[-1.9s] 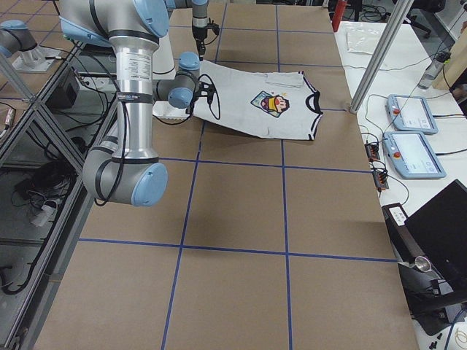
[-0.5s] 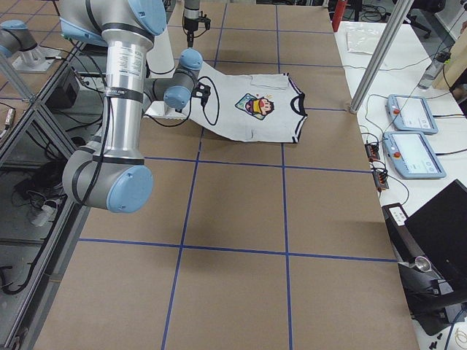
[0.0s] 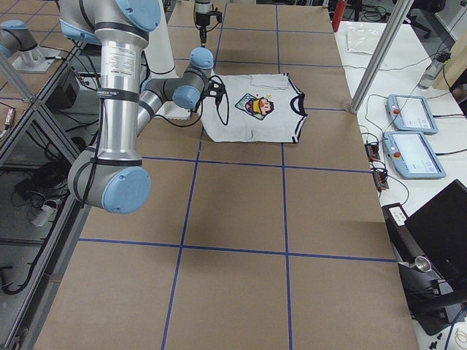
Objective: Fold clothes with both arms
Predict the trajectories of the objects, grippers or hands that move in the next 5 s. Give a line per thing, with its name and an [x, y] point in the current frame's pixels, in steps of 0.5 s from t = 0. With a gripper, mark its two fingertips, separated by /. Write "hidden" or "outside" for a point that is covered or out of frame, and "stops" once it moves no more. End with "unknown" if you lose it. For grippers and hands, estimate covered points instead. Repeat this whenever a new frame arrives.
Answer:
white printed T-shirt: [250, 106] [255, 106] [260, 106] [263, 106] [267, 106] [269, 106] stops
robot's left gripper: [202, 51]/[202, 51] [222, 43]/[222, 44] [239, 49]/[239, 49] [250, 49]/[250, 49] [260, 46]/[260, 46] [271, 51]/[271, 51] [279, 57]/[279, 57] [282, 61]/[282, 61] stops
robot's right gripper: [195, 110]/[194, 110] [222, 110]/[222, 110] [251, 110]/[251, 110] [266, 112]/[266, 113] [277, 110]/[277, 111] [288, 115]/[288, 116] [295, 117]/[295, 117] [299, 119]/[299, 119] stops

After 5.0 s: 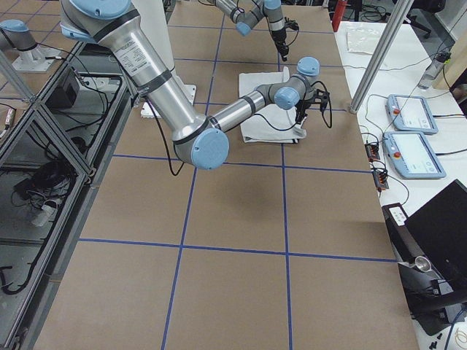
white printed T-shirt: [271, 108] [271, 108] [271, 108] [271, 108] [271, 108] [271, 109] [263, 115] [255, 121] [241, 127] [227, 133] [216, 138]
robot's left gripper: [284, 61]/[285, 62] [282, 58]/[286, 62] [280, 55]/[287, 59] [280, 53]/[286, 57] [280, 53]/[286, 57] [280, 53]/[286, 57] [280, 53]/[286, 57] [280, 53]/[286, 57] [280, 53]/[286, 57] [280, 52]/[286, 56] [266, 62]/[271, 66]
robot's right gripper: [299, 121]/[299, 122] [298, 115]/[296, 128] [273, 118]/[271, 133] [252, 122]/[249, 137] [248, 128]/[246, 140] [247, 134]/[247, 138] [244, 135]/[244, 135] [224, 138]/[224, 138] [184, 143]/[184, 143] [164, 143]/[163, 148] [187, 123]/[186, 139]

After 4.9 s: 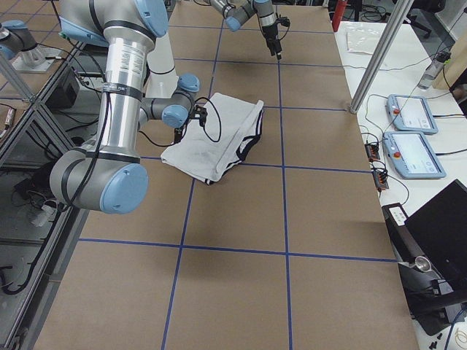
white printed T-shirt: [216, 138] [216, 138] [216, 138] [216, 138] [216, 138] [216, 138] [217, 137] [224, 130] [239, 117] [254, 108] [264, 106]
robot's left gripper: [271, 58]/[277, 62] [236, 79]/[242, 83] [217, 88]/[224, 93] [214, 91]/[220, 97] [214, 94]/[219, 98] [215, 95]/[218, 98] [217, 96]/[217, 96] [230, 90]/[231, 90] [254, 79]/[254, 79] [277, 73]/[278, 73] [300, 79]/[301, 80]
robot's right gripper: [180, 127]/[179, 141] [213, 115]/[210, 131] [224, 112]/[221, 129] [225, 112]/[222, 128] [225, 112]/[222, 129] [225, 112]/[222, 129] [225, 112]/[222, 129] [228, 112]/[225, 129] [232, 109]/[230, 126] stops

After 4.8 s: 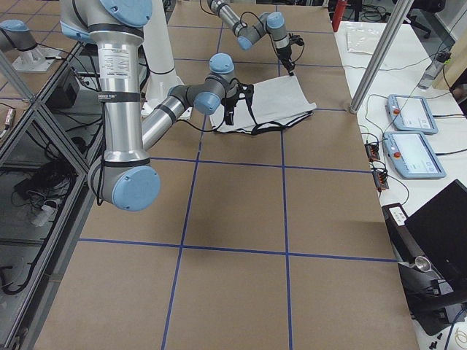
white printed T-shirt: [261, 106] [267, 107] [272, 107] stops
robot's left gripper: [290, 76]/[290, 76] [309, 83]/[309, 83] [312, 78]/[316, 81] [303, 67]/[308, 72] [287, 56]/[292, 60] [283, 53]/[286, 57] [281, 55]/[285, 59] [281, 55]/[285, 59] [281, 55]/[285, 59] [279, 57]/[283, 61] [277, 59]/[281, 63]
robot's right gripper: [234, 108]/[232, 124] [234, 108]/[232, 124] [239, 108]/[237, 124] [249, 103]/[248, 117] [251, 103]/[252, 115] [245, 109]/[248, 119] [242, 114]/[245, 123] [241, 117]/[244, 125] [241, 118]/[244, 126] [242, 119]/[245, 127] [243, 126]/[247, 134]

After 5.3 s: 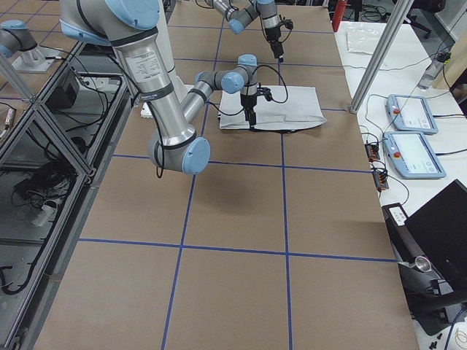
robot's left gripper: [277, 59]/[281, 63] [277, 60]/[281, 63] [277, 60]/[281, 64] [277, 60]/[281, 64] [274, 62]/[278, 66] [254, 67]/[259, 70] [223, 78]/[230, 81] [219, 84]/[225, 88] [223, 84]/[228, 87] stops
robot's right gripper: [247, 122]/[251, 131] [259, 115]/[264, 123] [263, 119]/[267, 127] [268, 126]/[273, 136] [269, 133]/[276, 143] [264, 117]/[268, 130] [256, 105]/[257, 120] stops

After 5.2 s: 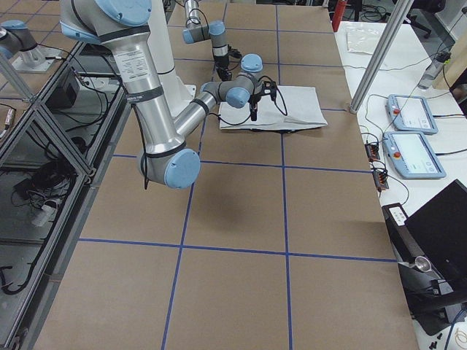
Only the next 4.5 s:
robot's right gripper: [253, 105]/[254, 120] [252, 105]/[253, 120] [245, 104]/[243, 118] [238, 105]/[230, 116] [231, 110]/[221, 120] [226, 115]/[217, 125] [226, 118]/[217, 127] stops

